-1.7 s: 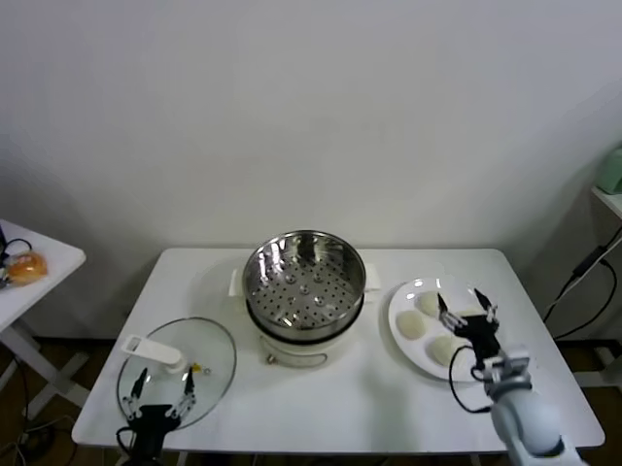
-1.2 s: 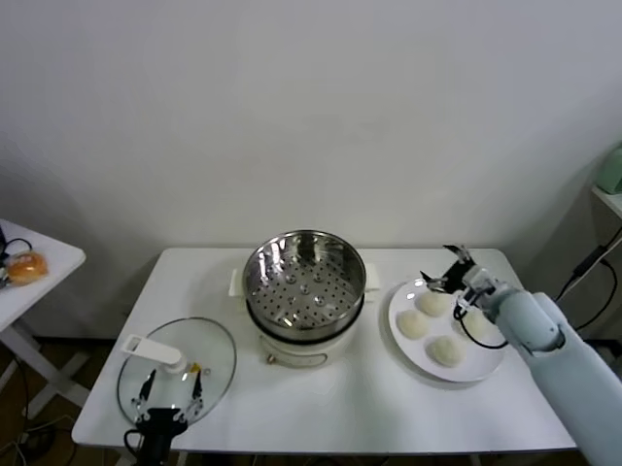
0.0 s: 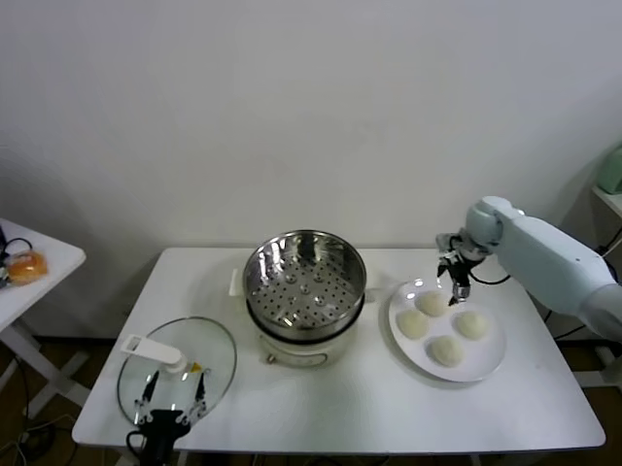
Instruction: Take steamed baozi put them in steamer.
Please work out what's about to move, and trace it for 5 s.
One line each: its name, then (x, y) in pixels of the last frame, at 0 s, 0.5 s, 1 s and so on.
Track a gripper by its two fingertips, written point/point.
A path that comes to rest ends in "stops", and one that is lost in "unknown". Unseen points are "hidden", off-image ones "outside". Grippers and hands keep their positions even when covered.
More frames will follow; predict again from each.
white baozi: (433, 303) (432, 303) (431, 303) (427, 277) (422, 246) (355, 244) (323, 247) (314, 252) (304, 257) stops
robot's left gripper: (159, 370)/(202, 372) (154, 374)/(198, 375) (154, 374)/(198, 375) (151, 376)/(195, 377) (146, 377)/(191, 378) (146, 374)/(191, 374) (148, 375)/(193, 375) (150, 376)/(195, 375) stops
robot's right gripper: (442, 282)/(453, 311) (434, 288)/(446, 316) (430, 293)/(439, 316) (431, 285)/(441, 304) (402, 227)/(418, 246) (326, 230)/(351, 243) (306, 253)/(331, 261) (298, 252)/(322, 260) (290, 252)/(320, 261) (303, 237)/(336, 250) (388, 223)/(412, 249)

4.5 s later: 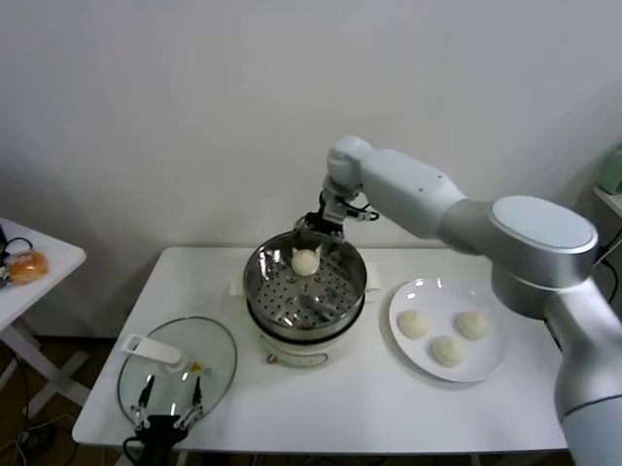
white baozi: (412, 324) (412, 324) (412, 324) (412, 324) (411, 324) (409, 316) (408, 284) (382, 251) (314, 249) (283, 270) (280, 283)
robot's left gripper: (154, 375)/(198, 376) (154, 377)/(199, 378) (150, 380)/(195, 381) (143, 384)/(188, 385) stops
robot's right gripper: (303, 237)/(336, 250) (388, 223)/(412, 249) (419, 276)/(432, 307) (416, 303)/(425, 334) (414, 306)/(421, 337) (411, 310)/(416, 334) (414, 282)/(421, 307) (380, 229)/(388, 256) (302, 232)/(309, 259) (279, 260)/(287, 286) (276, 272)/(284, 297)

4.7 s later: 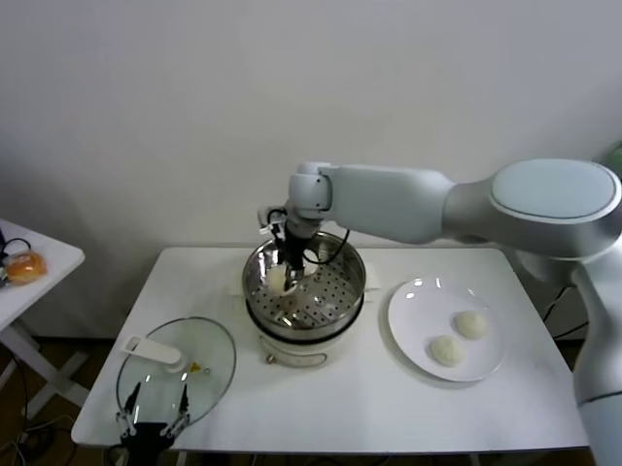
white baozi: (447, 350) (447, 350) (447, 350) (447, 350) (447, 350) (447, 350) (447, 350) (444, 346) (430, 317) (396, 285) (359, 297)
robot's right gripper: (279, 267)/(286, 292) (276, 270)/(285, 299) (284, 254)/(294, 286) (379, 263)/(395, 295) (440, 303)/(458, 336) (443, 323)/(459, 357) (444, 332)/(459, 365) (442, 336)/(454, 363) (431, 310)/(444, 334) (371, 252)/(394, 273) (306, 282)/(334, 291)

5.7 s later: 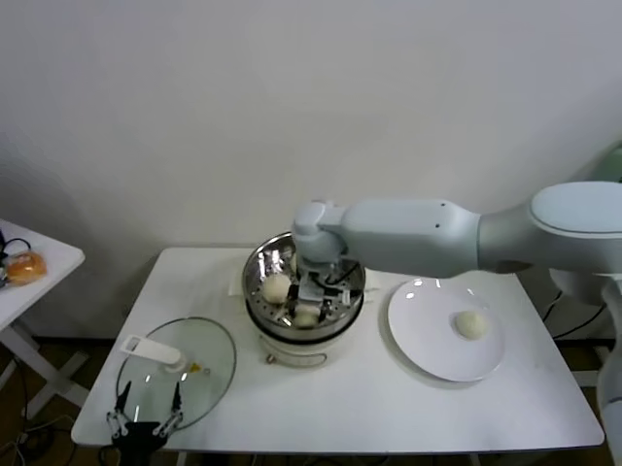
white baozi: (471, 324) (471, 324) (471, 324) (471, 324) (471, 324) (471, 324) (470, 322) (462, 308) (442, 273) (380, 241) (343, 257)
robot's left gripper: (130, 380)/(178, 381) (130, 380)/(178, 381) (132, 379)/(179, 380) (135, 380)/(182, 382) (131, 389)/(178, 390) (130, 393)/(176, 394) (129, 393)/(176, 394) stops
robot's right gripper: (293, 318)/(319, 323) (288, 309)/(325, 315) (323, 259)/(360, 274) (419, 254)/(445, 283) (459, 284)/(477, 315) (471, 304)/(487, 335) (467, 309)/(481, 339) (466, 309)/(477, 332) (441, 265)/(452, 289) (382, 226)/(393, 252) (342, 244)/(352, 270)

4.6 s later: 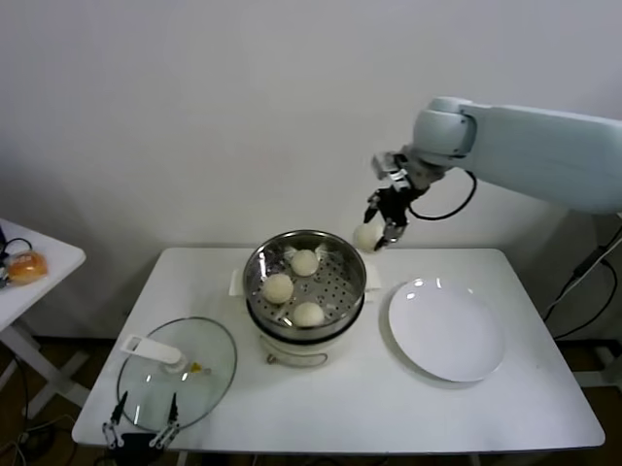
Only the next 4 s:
white baozi: (367, 238) (342, 263) (336, 283) stops
robot's left gripper: (127, 391)/(175, 392) (124, 391)/(172, 392) (122, 392)/(170, 393) (122, 391)/(170, 391) (121, 384)/(170, 385) (125, 382)/(173, 384) (126, 381)/(174, 382) stops
robot's right gripper: (369, 225)/(380, 252) (339, 251)/(350, 277) (334, 272)/(344, 297) (334, 265)/(345, 296) (329, 228)/(331, 262) (334, 177)/(315, 209) (384, 204)/(352, 229) (428, 295)/(392, 310) (455, 364)/(417, 371)

